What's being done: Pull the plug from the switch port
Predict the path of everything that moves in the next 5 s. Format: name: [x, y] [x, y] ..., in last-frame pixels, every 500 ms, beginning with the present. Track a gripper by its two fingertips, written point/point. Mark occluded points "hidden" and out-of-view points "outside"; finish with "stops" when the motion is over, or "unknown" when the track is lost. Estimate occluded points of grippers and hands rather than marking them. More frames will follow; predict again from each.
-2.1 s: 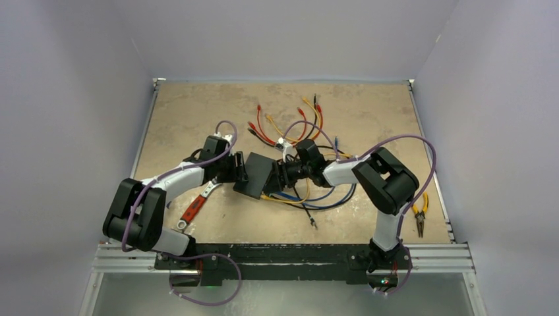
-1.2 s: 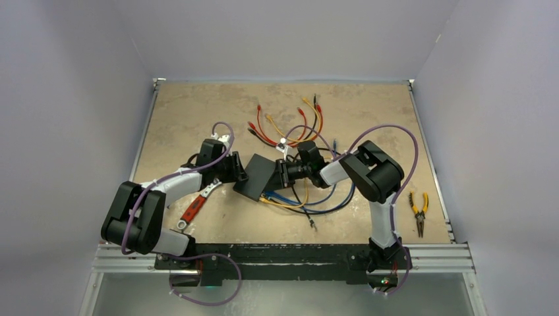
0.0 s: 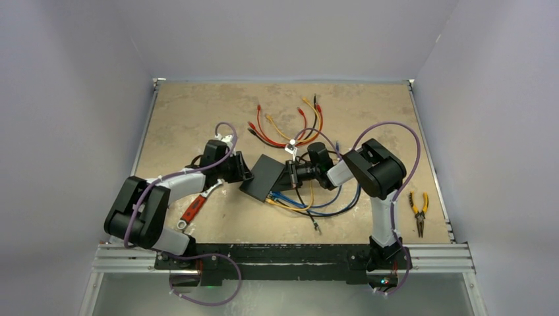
robot's left gripper: [246, 178]/[251, 177] [242, 180]/[254, 181] [253, 182]/[267, 187] [256, 185]/[269, 190] [259, 186]/[266, 188] [253, 177]/[260, 178] [251, 183]/[267, 189] [251, 184]/[270, 194] [253, 185]/[272, 195] [252, 186]/[269, 194] [256, 187]/[268, 192]

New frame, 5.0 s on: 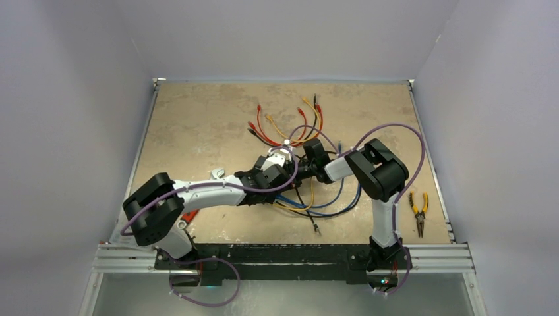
black network switch: [265, 178] [255, 173] stops
blue ethernet cable: [321, 183] [325, 182] [325, 178] [316, 174] [295, 159] [298, 129] [331, 102] [315, 100] [314, 115] [299, 129] [300, 132]
yellow ethernet cable: [310, 182] [306, 175] [305, 173] [305, 172] [304, 170] [302, 166] [302, 172] stops
robot's left gripper: [256, 187]/[268, 192] [249, 180]/[259, 183] stops
robot's right gripper: [273, 192]/[273, 192] [277, 189]/[277, 189] [276, 179]/[276, 179] [279, 139]/[279, 139] [284, 91]/[284, 91] [295, 48]/[295, 48] [308, 30]/[308, 30] [301, 32]/[301, 32] [285, 65]/[285, 65] [256, 89]/[256, 89] [263, 89]/[266, 91]

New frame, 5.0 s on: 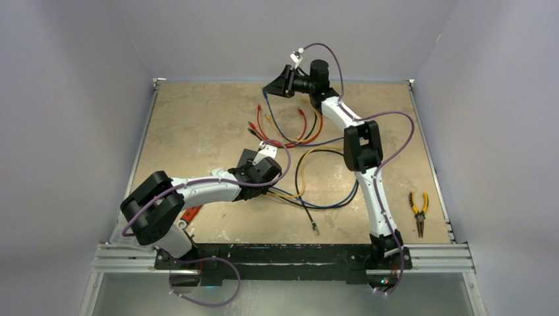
robot's left gripper: [251, 181]/[262, 184] [254, 185]/[270, 191] [253, 171]/[270, 175] [240, 176]/[258, 179] [240, 181]/[257, 185] [234, 180]/[252, 183] [228, 177]/[247, 179] [235, 177]/[250, 177] [236, 176]/[250, 176] [234, 179]/[251, 182] [244, 184]/[258, 189]
robot's right gripper: [264, 89]/[268, 91] [278, 90]/[289, 90] [279, 148]/[290, 146] [266, 178]/[274, 175] [264, 185]/[268, 183] [263, 186]/[265, 186] [263, 188]/[265, 188] stops

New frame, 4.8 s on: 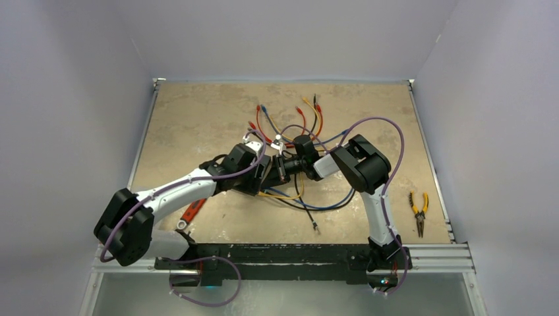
black network switch: [251, 173] [251, 173] [251, 173] [255, 173] [259, 173] [262, 174] [264, 175] [265, 173] [266, 170] stops
blue ethernet cable: [321, 195] [321, 195] [322, 195] [324, 196] [325, 196] [326, 197] [328, 197] [329, 197] stops
yellow ethernet cable: [302, 174] [302, 174] [303, 174] [304, 174] [306, 175] [307, 175] [307, 175] [310, 174] [313, 172] stops
robot's left gripper: [243, 182]/[259, 187] [245, 186]/[257, 191] [248, 186]/[254, 189] [249, 184]/[255, 186] [249, 179]/[256, 180] [251, 182]/[268, 189] [255, 185]/[268, 192] [257, 186]/[264, 189] [259, 180]/[266, 182] [251, 179]/[267, 184] [256, 191]/[271, 198]
robot's right gripper: [261, 187]/[261, 187] [261, 187]/[261, 187] [261, 188]/[261, 188] [263, 188]/[263, 188] [269, 188]/[269, 188] [271, 190]/[271, 190] [271, 190]/[271, 190] [272, 188]/[272, 188] [278, 185]/[278, 185] stops

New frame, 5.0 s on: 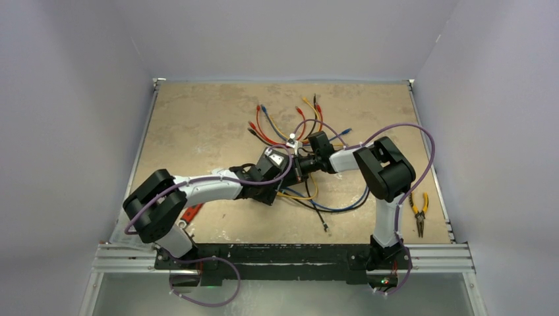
robot's left gripper: [255, 191]/[270, 198] [253, 189]/[264, 194] [262, 183]/[279, 191] [266, 181]/[277, 185] [271, 183]/[273, 183] [271, 182]/[274, 183] [265, 184]/[275, 188] [266, 183]/[273, 187] [267, 180]/[273, 183] stops

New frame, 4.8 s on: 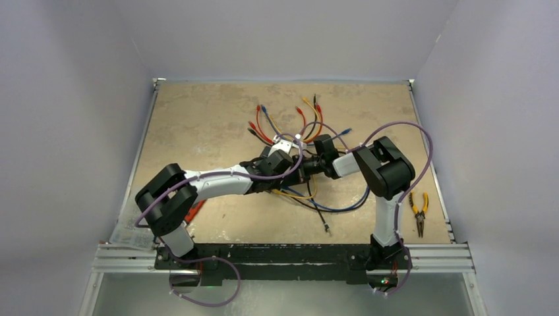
blue ethernet cable: [335, 196] [337, 194] [325, 180] [304, 157] [300, 126] [299, 97] [314, 91] [313, 115] [304, 123] [299, 129] [299, 131]
robot's left gripper: [270, 178]/[274, 180] [270, 177]/[275, 179] [262, 181]/[273, 185] [259, 182]/[272, 186] [252, 172]/[266, 173] [249, 172]/[264, 172] [249, 173]/[264, 173] [249, 176]/[263, 177] [251, 178]/[265, 178] [250, 180]/[264, 180] [241, 178]/[257, 178]
robot's right gripper: [281, 185]/[281, 185] [285, 182]/[285, 182] [286, 141]/[286, 141] [289, 92]/[289, 92] [292, 56]/[292, 56] [290, 28]/[290, 28] [305, 16]/[305, 16] [286, 63]/[286, 63] [266, 78]/[267, 78] [267, 80]/[276, 80] [276, 114]/[286, 113]

